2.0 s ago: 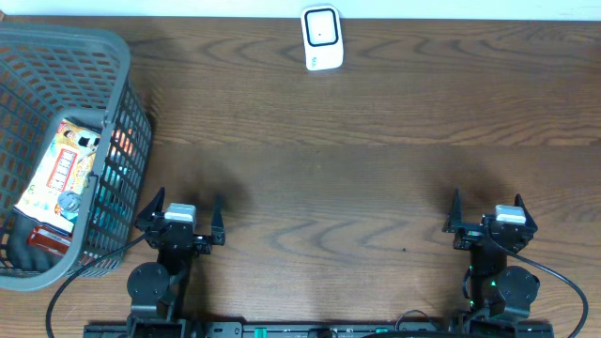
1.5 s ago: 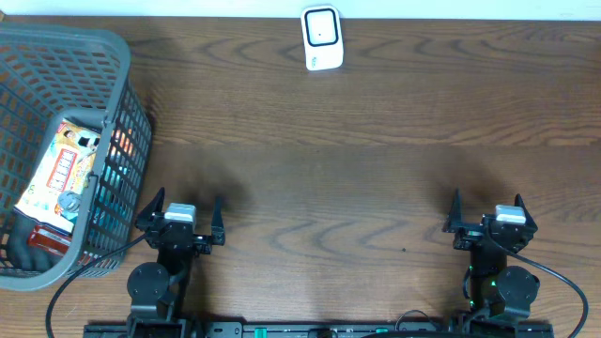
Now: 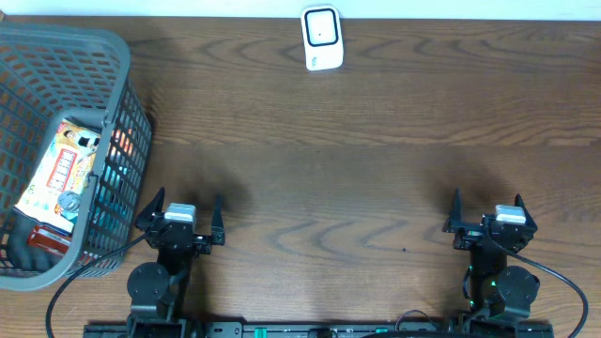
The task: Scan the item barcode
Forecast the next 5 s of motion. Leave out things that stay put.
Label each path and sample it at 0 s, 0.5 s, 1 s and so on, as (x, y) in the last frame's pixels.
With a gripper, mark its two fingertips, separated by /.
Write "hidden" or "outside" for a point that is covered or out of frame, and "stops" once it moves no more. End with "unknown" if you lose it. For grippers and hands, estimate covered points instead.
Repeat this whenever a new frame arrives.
robot's left gripper: (167, 190)/(218, 196) (165, 191)/(216, 195) (170, 191)/(219, 194) (167, 180)/(219, 188) (155, 155)/(210, 154) (154, 140)/(203, 124) (51, 171)/(52, 109) (59, 218)/(46, 165) (64, 233)/(39, 189) (73, 238)/(52, 199) (87, 237)/(72, 202)

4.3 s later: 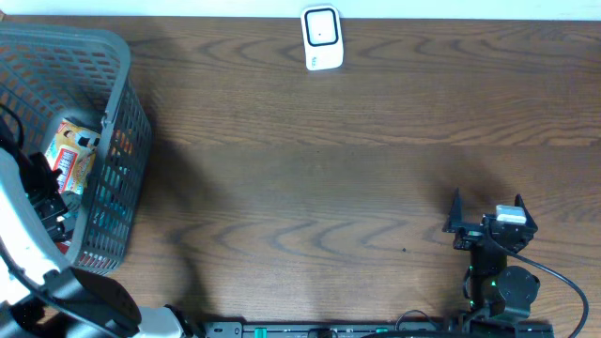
teal mouthwash bottle: (94, 200) (94, 200) (94, 200) (92, 200) (80, 193) (50, 172) (59, 129) (201, 116) (311, 146) (314, 156) (298, 160)
robot's left gripper: (68, 237)/(44, 195) (84, 238)/(68, 202) (88, 236)/(77, 204) (87, 227)/(82, 211) (82, 223)/(80, 209) (36, 194)/(30, 175) (39, 150)/(31, 128) (197, 121)/(207, 105) (298, 139)/(314, 134) (305, 144)/(320, 144) (290, 139)/(306, 147)

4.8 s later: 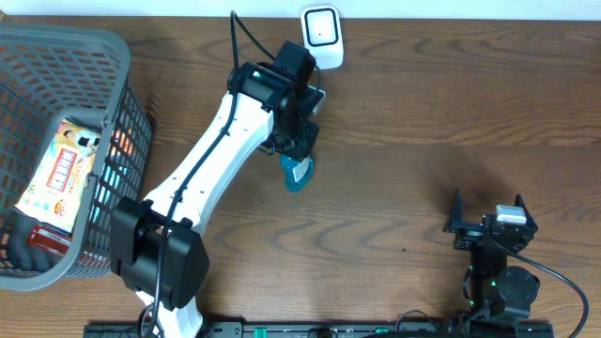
teal mouthwash bottle: (297, 165) (300, 152) stops
yellow and white snack bag: (62, 177) (62, 177) (62, 177) (62, 177) (62, 177) (62, 177) (62, 177) (62, 177) (63, 175) (60, 167) (34, 101)
robot's left gripper: (288, 147)/(305, 153) (291, 139)/(307, 147) (290, 141)/(306, 149) (279, 137)/(315, 155) (218, 87)/(276, 99) (4, 185)/(17, 121) (55, 198)/(24, 160) (84, 185)/(55, 157) (85, 183)/(76, 172) (72, 170)/(71, 168) (11, 135)/(10, 131)

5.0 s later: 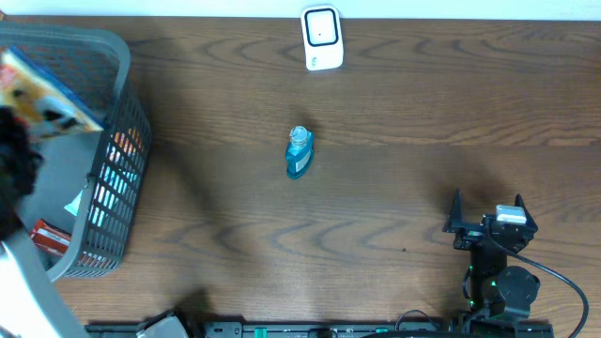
yellow and white snack bag: (34, 101) (225, 100) (271, 133) (316, 167) (352, 193) stops
robot's left gripper: (11, 135)/(10, 131) (222, 107)/(225, 107) (353, 172)/(355, 174) (348, 186)/(355, 191) (325, 162)/(355, 185) (250, 97)/(307, 118) outside (33, 200)/(2, 153) (82, 195)/(54, 167) (101, 204)/(81, 178) (113, 209)/(92, 182)

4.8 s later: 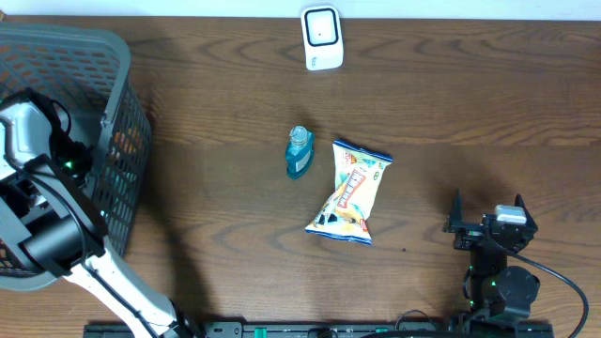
yellow and white snack bag: (352, 193) (352, 193) (352, 193) (352, 193) (352, 193) (352, 193) (352, 193) (350, 193) (347, 193) (332, 193) (332, 193)
pale mint wipes packet: (101, 191) (101, 191) (101, 191) (83, 191) (39, 137) (207, 120) (380, 158) (395, 179) (374, 177) (361, 175) (369, 179)
robot's left gripper: (111, 207)/(91, 181) (113, 214)/(94, 183) (108, 201)/(102, 183) (81, 196)/(78, 181) (35, 139)/(32, 120) (220, 122)/(232, 114) (380, 156)/(395, 157) (395, 189)/(410, 192) (365, 179)/(379, 181) (345, 176)/(360, 177) (353, 176)/(386, 181)

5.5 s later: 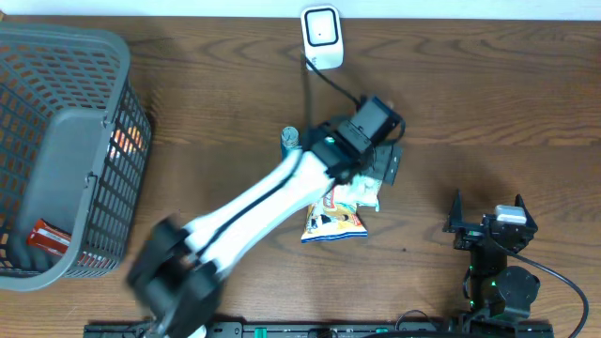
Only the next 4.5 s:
red-orange snack bar: (68, 246) (68, 246) (68, 246) (67, 248) (65, 255) (64, 257) (65, 253) (63, 203) (56, 86) (231, 90)
grey plastic basket: (68, 155) (68, 155) (68, 155) (67, 156) (64, 163) (63, 168) (63, 171) stops
robot's left gripper: (352, 149)/(392, 157) (137, 100)/(194, 76) (11, 211)/(26, 163) (39, 265)/(46, 223) (55, 276)/(62, 236) (74, 286)/(80, 247) (78, 266)/(78, 264) (27, 221)/(27, 219) (87, 100)/(87, 98) (247, 108)/(248, 107)

